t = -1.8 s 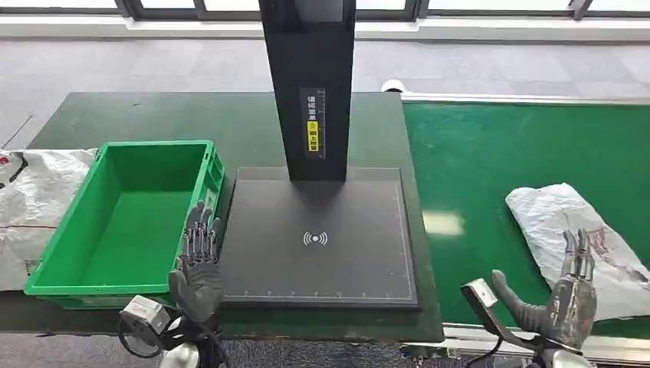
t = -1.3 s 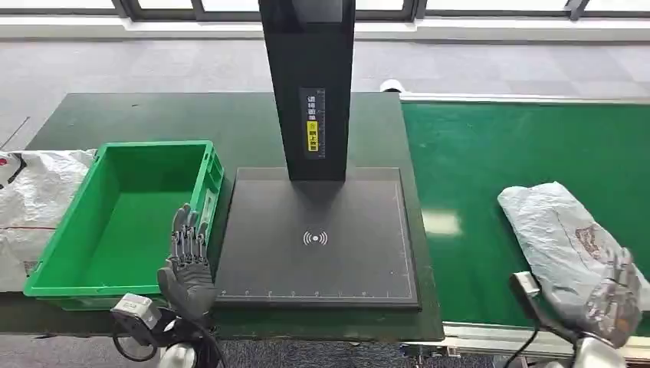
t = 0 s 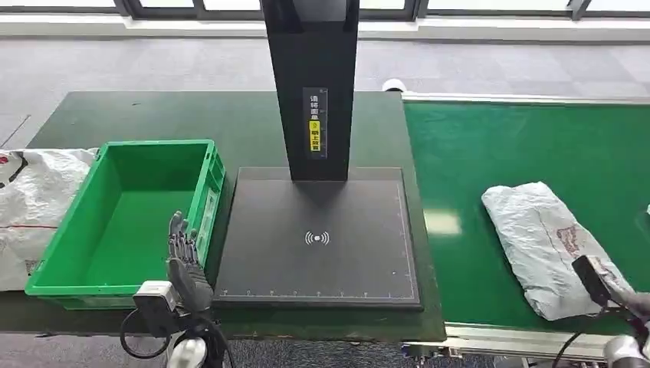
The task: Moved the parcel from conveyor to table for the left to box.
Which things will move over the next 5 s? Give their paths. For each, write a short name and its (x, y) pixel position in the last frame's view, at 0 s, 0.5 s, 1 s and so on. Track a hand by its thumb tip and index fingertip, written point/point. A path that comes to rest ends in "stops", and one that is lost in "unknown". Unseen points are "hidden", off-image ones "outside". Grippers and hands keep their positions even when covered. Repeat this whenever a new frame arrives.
white plastic parcel with dark red print: (554, 251) (545, 251) (537, 250) (525, 248) (508, 245) (525, 244) (502, 223) (451, 187) (400, 151) (342, 162) (291, 200)
white plastic parcel with bright red print: (648, 210) (647, 214) (645, 219) (642, 225) (639, 230) (637, 234) (636, 239) (634, 243) (632, 248) (629, 253) (625, 257)
left robot hand: (173, 262)/(176, 217) (181, 263)/(183, 216) (189, 263)/(191, 216) (191, 261)/(190, 218) (187, 262)/(186, 219) (190, 262)/(190, 217) (193, 261)/(194, 218) (196, 262)/(198, 220) (200, 262)/(203, 222) (205, 261)/(211, 219) (210, 257)/(220, 212)
right robot hand: (605, 288)/(648, 272) (599, 283)/(638, 265) (593, 279)/(629, 257) (565, 289)/(588, 274) (544, 283)/(559, 268) (566, 268)/(582, 256) (538, 231)/(553, 219) (477, 180)/(488, 165) (416, 128)/(424, 111) (356, 134)/(363, 115) (307, 173)/(313, 153)

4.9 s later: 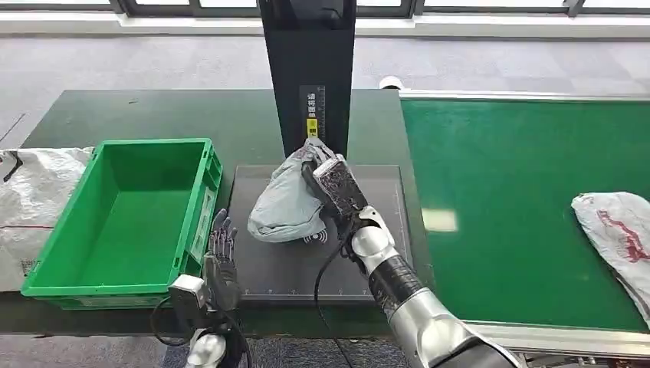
white plastic parcel with dark red print: (291, 196) (289, 217) (288, 236) (291, 240) (292, 240) (297, 235) (304, 230) (305, 232) (267, 205) (230, 178) (193, 150)
white plastic parcel with bright red print: (626, 256) (621, 258) (616, 261) (612, 263) (607, 264) (600, 264) (594, 264) (587, 264) (582, 264) (576, 263) (571, 262)
left robot hand: (210, 258)/(220, 213) (207, 254)/(216, 208) (208, 255)/(214, 205) (207, 267)/(208, 208) (271, 272)/(254, 210) (304, 267)/(290, 217) (325, 259)/(321, 226) (325, 260)/(323, 230) (278, 229)/(273, 199) (230, 197)/(222, 169) (183, 166)/(172, 138)
right robot hand: (309, 169)/(316, 148) (298, 192)/(303, 173) (303, 229)/(303, 204) (373, 281)/(391, 228) (472, 334)/(492, 236) (472, 340)/(521, 236) (445, 333)/(532, 236) (445, 333)/(533, 235) (454, 342)/(542, 243) (462, 350)/(551, 252) (471, 358)/(560, 260)

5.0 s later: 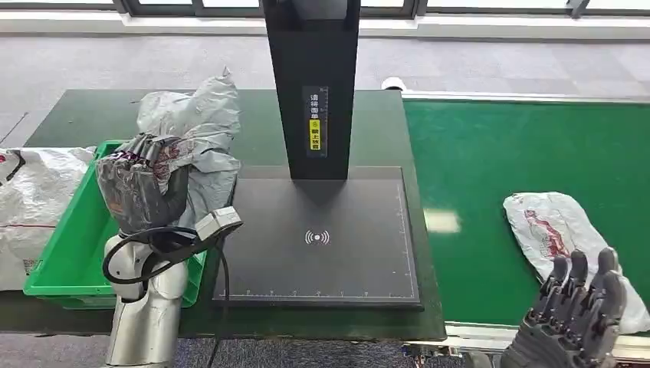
white plastic parcel with dark red print: (193, 150) (182, 171) (172, 190) (169, 198) (167, 207) (169, 216) (168, 223) stops
white plastic parcel with bright red print: (571, 262) (563, 262) (555, 261) (549, 261) (543, 260) (534, 261) (526, 262) (518, 262) (509, 262) (500, 261) (489, 260)
white plastic parcel with brownish print: hidden hidden hidden hidden (647, 208) (645, 216) (643, 222) (642, 228) (640, 234) (638, 239) (635, 244)
left robot hand: (183, 166)/(172, 138) (175, 167)/(162, 145) (170, 170)/(155, 151) (170, 174)/(156, 156) (168, 179)/(151, 155) (163, 197)/(123, 161) (161, 216)/(112, 177) (151, 239)/(107, 181) (79, 293)/(114, 189) (91, 290)/(123, 188) (112, 280)/(140, 184)
right robot hand: (471, 358)/(560, 260) (465, 358)/(545, 257) (460, 358)/(533, 254) (458, 357)/(529, 251) (454, 355)/(524, 248) (451, 350)/(525, 248) (452, 344)/(529, 248) (453, 332)/(526, 242) (509, 274)/(586, 225) (534, 305)/(592, 266) (519, 292)/(557, 265)

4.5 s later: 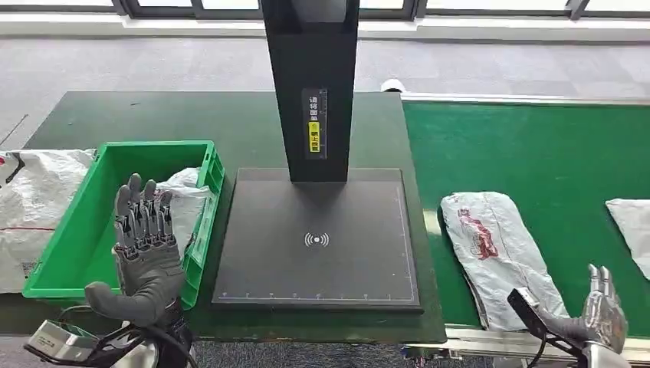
white plastic parcel with bright red print: (500, 261) (489, 260) (478, 259) (488, 249) (520, 235) (431, 227) (325, 235) (295, 245) (292, 250) stops
white plastic parcel with brownish print: (638, 239) (635, 244) (631, 249) (629, 254) (627, 258) (623, 260) (618, 262) (613, 264) (607, 264) (602, 264) (597, 264)
left robot hand: (91, 290)/(123, 188) (112, 280)/(140, 184) (133, 271)/(158, 181) (138, 269)/(163, 182) (138, 269)/(161, 184) (145, 264)/(170, 179) (159, 259)/(184, 177) (174, 259)/(193, 181) (210, 262)/(213, 188) (268, 268)/(248, 199) (299, 274)/(280, 214)
right robot hand: (534, 305)/(592, 266) (519, 292)/(557, 265) (505, 280)/(522, 264) (518, 266)/(530, 256) (558, 259)/(572, 249) (478, 240)/(491, 226) (367, 235)/(377, 219) (329, 250)/(344, 222) (328, 269)/(353, 224) (347, 288)/(379, 229) (366, 312)/(401, 230)

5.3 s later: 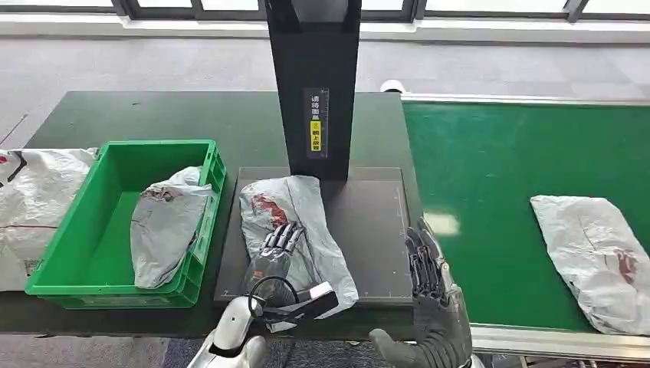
white plastic parcel with bright red print: (295, 252) (294, 252) (290, 252) (261, 225) (190, 197) (150, 194) (140, 199) (130, 203) (132, 204) stops
white plastic parcel with brownish print: (594, 264) (588, 265) (583, 265) (577, 264) (570, 264) (562, 265) (554, 266) (545, 267) (537, 266) (529, 265) (522, 264)
left robot hand: (304, 274)/(302, 228) (306, 266)/(300, 239) (304, 256)/(296, 240) (268, 235)/(255, 221) (200, 224)/(182, 210) (167, 216)/(147, 204) (162, 202)/(142, 193) (156, 189)/(136, 182) (154, 191)/(120, 178) (149, 195)/(100, 176) (146, 197)/(92, 175)
right robot hand: (375, 334)/(410, 236) (375, 337)/(408, 236) (375, 340)/(409, 238) (377, 341)/(412, 241) (378, 342)/(413, 242) (377, 342)/(411, 241) (374, 341)/(406, 239) (371, 340)/(401, 237) (367, 329)/(397, 231) (363, 321)/(394, 226) (361, 318)/(391, 225)

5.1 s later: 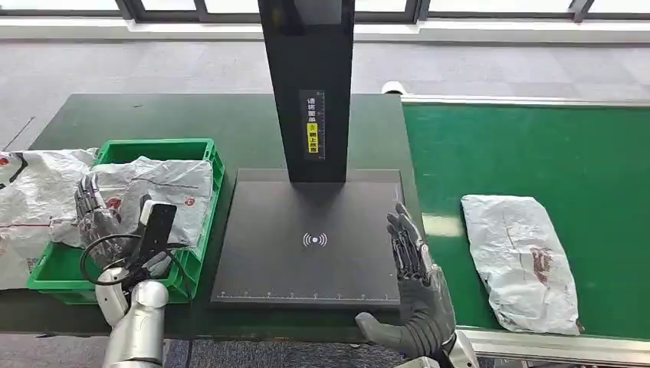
white plastic parcel with brownish print: (520, 264) (513, 263) (504, 261) (495, 261) (486, 260) (479, 259) (473, 258) (470, 254) (456, 238) (433, 216) (384, 193)
left robot hand: (146, 197)/(92, 175) (79, 259)/(79, 196) (78, 290)/(107, 189) (84, 290)/(114, 188) (91, 290)/(120, 188) (95, 290)/(126, 187) (99, 289)/(128, 186) (104, 284)/(132, 185) (109, 278)/(136, 181) (116, 271)/(140, 177) (135, 253)/(160, 164)
right robot hand: (361, 318)/(391, 226) (418, 280)/(478, 217) (490, 302)/(548, 259) (497, 311)/(542, 280) (504, 320)/(535, 300) (510, 327)/(530, 315) (502, 323)/(522, 310) (502, 284)/(508, 269) (483, 233)/(481, 215) (447, 192)/(448, 168) (355, 160)/(354, 144)

